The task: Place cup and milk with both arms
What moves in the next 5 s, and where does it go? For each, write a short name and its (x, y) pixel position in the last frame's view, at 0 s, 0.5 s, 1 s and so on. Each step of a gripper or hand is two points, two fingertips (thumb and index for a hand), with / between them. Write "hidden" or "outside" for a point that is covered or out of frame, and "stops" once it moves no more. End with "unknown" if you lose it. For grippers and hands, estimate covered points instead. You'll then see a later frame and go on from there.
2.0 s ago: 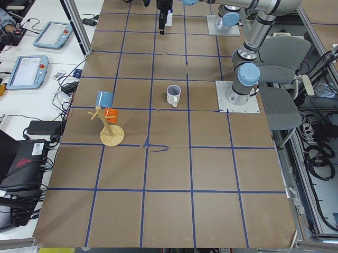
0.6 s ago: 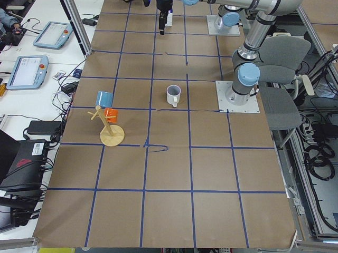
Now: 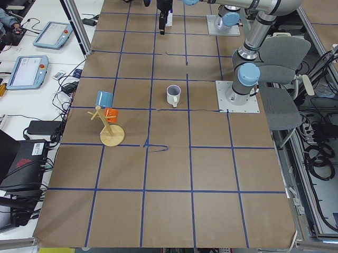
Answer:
left gripper: (162, 35)/(162, 32) (162, 35)/(162, 32) (162, 35)/(162, 32) (162, 34)/(162, 32) (162, 34)/(162, 32) (163, 37)/(163, 34) (166, 54)/(166, 51) (169, 71)/(169, 67) (171, 80)/(171, 77) (172, 84)/(171, 80) (173, 88)/(172, 84)
person's hand: (20, 25)/(21, 27) (17, 19)/(18, 23) (14, 11)/(15, 16) (10, 4)/(12, 8) (12, 4)/(13, 8) (13, 5)/(15, 8) (15, 13)/(16, 16) (16, 20)/(18, 23) (16, 24)/(19, 26) stops

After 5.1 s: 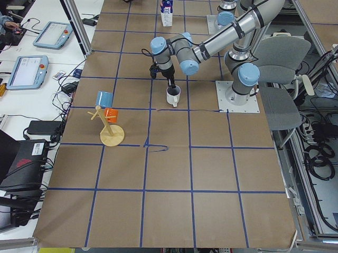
white mug: (174, 95) (166, 81) (168, 69) (171, 57) (174, 45) (175, 47) stops
blue and white milk carton: (167, 13) (167, 13) (167, 13) (167, 13) (167, 13) (164, 13) (163, 15) (165, 22) (167, 27) (169, 30) (169, 31)
left gripper: (173, 89)/(173, 85) (166, 75)/(166, 72) (168, 63)/(168, 60) (171, 51)/(171, 48) (175, 39)/(174, 36) (175, 41)/(174, 38) (174, 41)/(174, 38) (171, 36)/(171, 33) (166, 35)/(166, 32) (162, 36)/(162, 33) (159, 35)/(159, 32)
right gripper: outside outside outside outside outside outside (161, 5)/(161, 3) (163, 11)/(163, 9) (167, 16)/(167, 13) (170, 18)/(170, 15) (169, 20)/(169, 17)

